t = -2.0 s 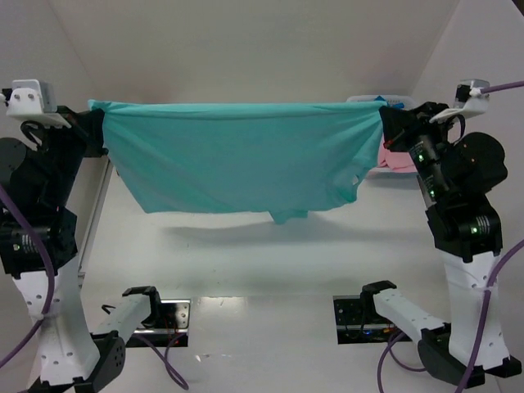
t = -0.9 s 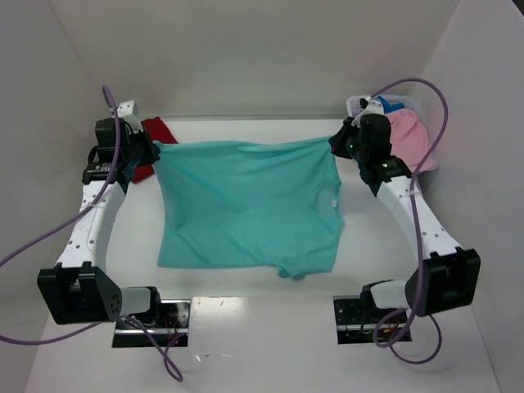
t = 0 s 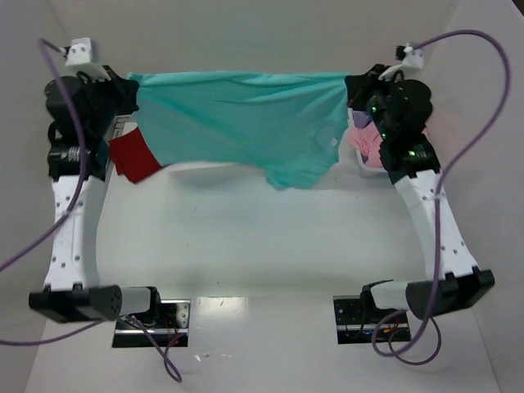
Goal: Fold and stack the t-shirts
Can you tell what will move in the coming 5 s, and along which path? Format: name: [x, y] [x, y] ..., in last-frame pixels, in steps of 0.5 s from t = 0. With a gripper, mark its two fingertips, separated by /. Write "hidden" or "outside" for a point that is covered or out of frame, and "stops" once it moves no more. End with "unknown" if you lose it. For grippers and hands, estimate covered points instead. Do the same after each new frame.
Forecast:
teal t-shirt: [245, 121] [251, 156] [252, 213] [254, 213] [255, 207] [254, 191] [254, 190] [254, 195] [254, 203] [253, 196] [252, 195]
robot's left gripper: [134, 81]/[134, 81] [99, 121]/[99, 121] [132, 133]/[132, 133] [162, 149]/[162, 149] [176, 149]/[176, 149] [171, 137]/[171, 137] [174, 133]/[174, 133] [176, 131]/[176, 131] [174, 147]/[174, 147] [176, 165]/[176, 165] [174, 128]/[174, 128]
robot's right gripper: [349, 76]/[349, 76] [407, 94]/[407, 94] [368, 124]/[368, 124] [336, 149]/[336, 149] [322, 141]/[322, 141] [327, 125]/[327, 125] [326, 127]/[326, 127] [323, 126]/[323, 126] [325, 141]/[325, 141] [325, 154]/[325, 154] [322, 126]/[322, 126]

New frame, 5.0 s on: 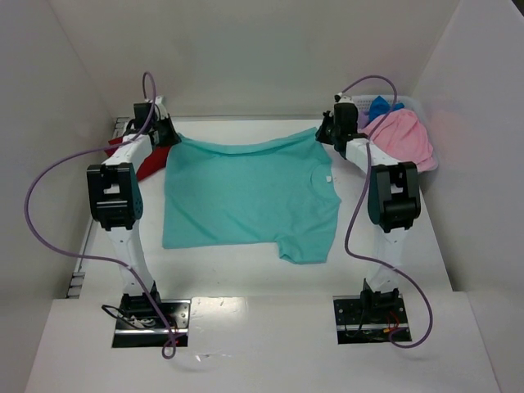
teal t-shirt: [252, 195] [252, 194] [252, 194] [252, 194] [251, 191] [251, 198] [252, 202] stops
robot's left gripper: [179, 139]/[180, 139] [170, 134]/[186, 130] [171, 135]/[183, 132] [178, 136]/[178, 136] [176, 136]/[176, 136] [168, 136]/[168, 136] [171, 160]/[171, 160] [174, 176]/[175, 175] [170, 171]/[182, 168] [185, 168]/[197, 165] [184, 178]/[196, 175]
robot's right gripper: [318, 134]/[318, 134] [316, 132]/[316, 132] [315, 131]/[315, 131] [315, 134]/[315, 134] [315, 131]/[315, 131] [322, 132]/[322, 132] [323, 156]/[323, 156] [323, 161]/[323, 161] [315, 157]/[334, 160] [307, 142]/[328, 146] [302, 148]/[320, 150]

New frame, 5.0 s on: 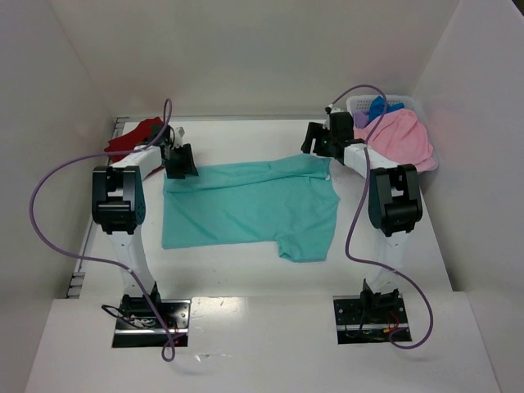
robot's left gripper: [185, 177]/[198, 174] [185, 174]/[198, 171] [184, 173]/[198, 171] [203, 156]/[220, 155] [241, 156]/[255, 156] [246, 166]/[260, 165] stops
robot's right gripper: [302, 148]/[320, 151] [304, 158]/[316, 160] [309, 166]/[309, 166] [308, 171]/[309, 171] [307, 178]/[307, 178] [310, 184]/[310, 184] [304, 173]/[316, 174] [289, 162]/[295, 163] [277, 170]/[278, 170] [276, 181]/[276, 181] [274, 184]/[274, 184]

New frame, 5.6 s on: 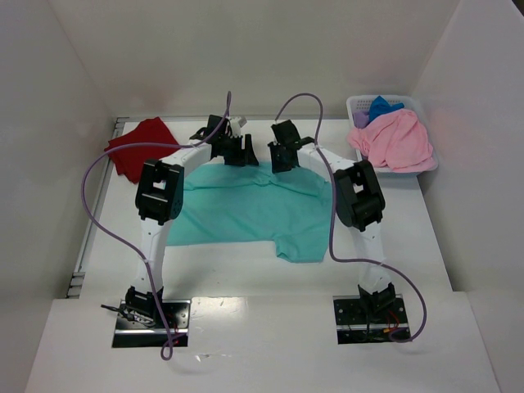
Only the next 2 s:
robot's right gripper: [273, 171]/[276, 171] [278, 177]/[278, 177] [256, 203]/[263, 202] [287, 173]/[295, 174] [282, 172]/[289, 172]

